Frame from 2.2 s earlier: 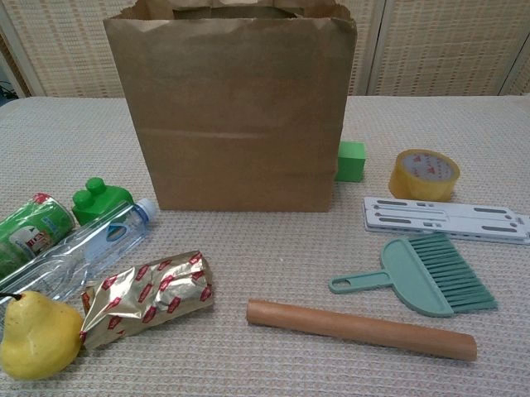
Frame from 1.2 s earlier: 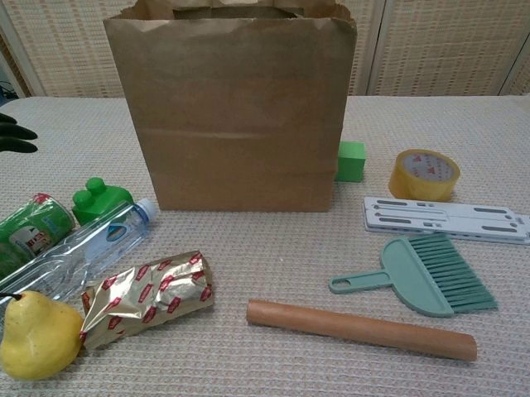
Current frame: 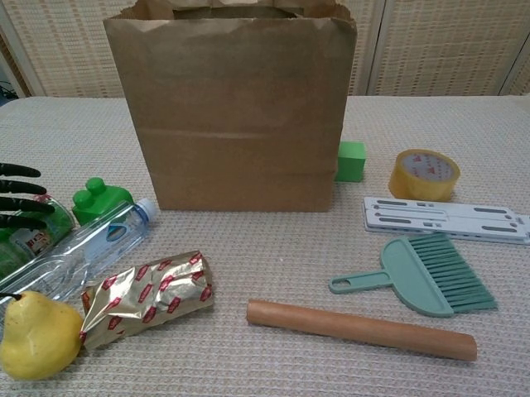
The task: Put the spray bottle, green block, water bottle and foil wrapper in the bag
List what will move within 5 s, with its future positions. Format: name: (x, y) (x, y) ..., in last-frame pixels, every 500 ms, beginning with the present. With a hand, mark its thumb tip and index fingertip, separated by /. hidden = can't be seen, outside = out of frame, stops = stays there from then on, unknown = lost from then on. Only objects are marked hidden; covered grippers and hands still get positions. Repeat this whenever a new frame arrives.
green cylindrical can: (28, 236) (25, 238) (21, 245) (14, 182) hidden hidden (170, 3) (197, 6) (194, 14) hidden hidden
yellow pear: (41, 336) (41, 336) (40, 345) (39, 352) stops
left robot hand: (0, 244)/(47, 226) (0, 261)/(30, 253) (0, 274)/(25, 271) (0, 220)/(25, 214) outside outside outside outside outside outside outside

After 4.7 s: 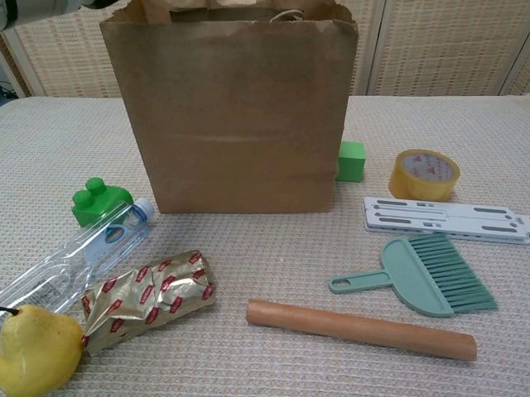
green studded toy block: (102, 204) (102, 204) (102, 204) (102, 204) (102, 204) (102, 204) (102, 204) (98, 200) (49, 125) hidden hidden
left robot hand: outside outside outside (0, 149)/(32, 99) (44, 204)/(102, 155) (76, 212)/(134, 169) (79, 223)/(138, 187) (90, 219)/(130, 196) (54, 140)/(78, 114) outside outside

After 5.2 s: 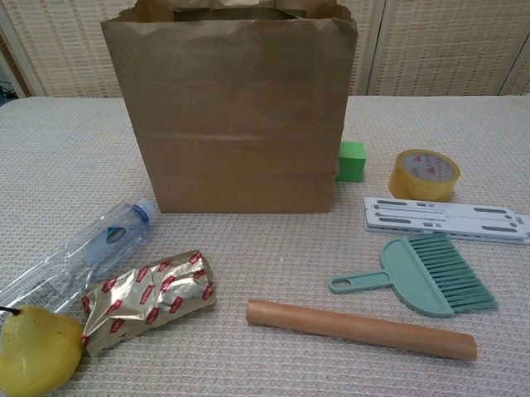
clear plastic water bottle: (70, 265) (70, 265) (70, 265) (70, 265) (70, 265) (70, 265) (70, 265) (69, 264) (63, 260) (55, 252) (52, 247)
left robot hand: outside (224, 14)/(247, 0) (205, 7)/(244, 0) outside outside (0, 211)/(22, 187) (9, 247)/(78, 237) (52, 254)/(128, 255) (69, 248)/(145, 256) (80, 225)/(148, 232) (66, 201)/(137, 204)

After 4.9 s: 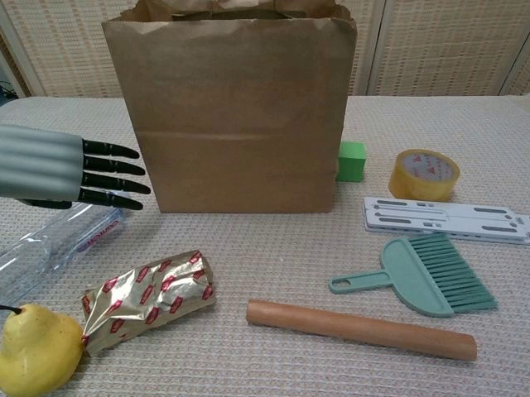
clear plastic water bottle: (51, 247) (52, 247) (52, 247) (52, 247) (47, 242) (28, 189) (11, 89) (8, 4) hidden (176, 4) (209, 5)
left robot hand: (72, 204)/(143, 207) (40, 189)/(113, 192) (17, 232)/(90, 247) (22, 242)/(95, 264) (22, 243)/(81, 268) (11, 192)/(49, 208) (0, 93)/(32, 95) (0, 17)/(18, 4) outside outside outside

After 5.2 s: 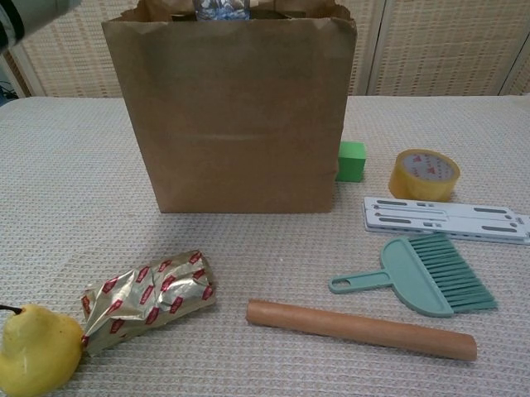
clear plastic water bottle: (222, 5) (237, 12) (222, 18) hidden hidden hidden hidden hidden hidden hidden hidden
left robot hand: outside (259, 7)/(265, 0) (238, 20)/(256, 0) outside outside outside outside outside (0, 339)/(53, 285) (0, 361)/(77, 304) (0, 386)/(115, 324)

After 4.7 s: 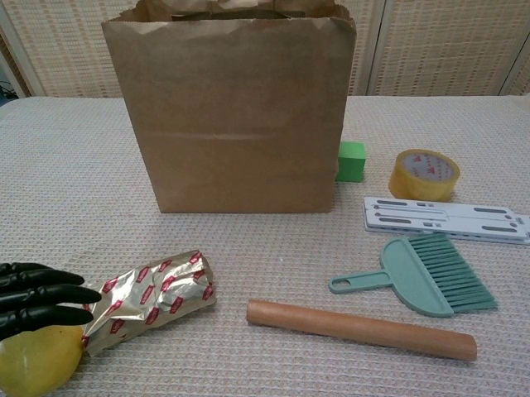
gold foil wrapper with red logos: (148, 300) (148, 300) (146, 300) (117, 290) (90, 220) (32, 129) (12, 30) hidden (228, 2) (261, 6) hidden
yellow pear: (39, 352) (39, 352) (38, 327) (26, 290) (9, 211) hidden hidden (80, 0) (168, 0) (196, 2) (195, 8)
left robot hand: (0, 376)/(94, 317) (0, 393)/(129, 329) (30, 367)/(119, 315) (36, 323)/(82, 296) (25, 239)/(48, 226) outside outside outside outside (219, 19)/(240, 0) (215, 36)/(257, 0)

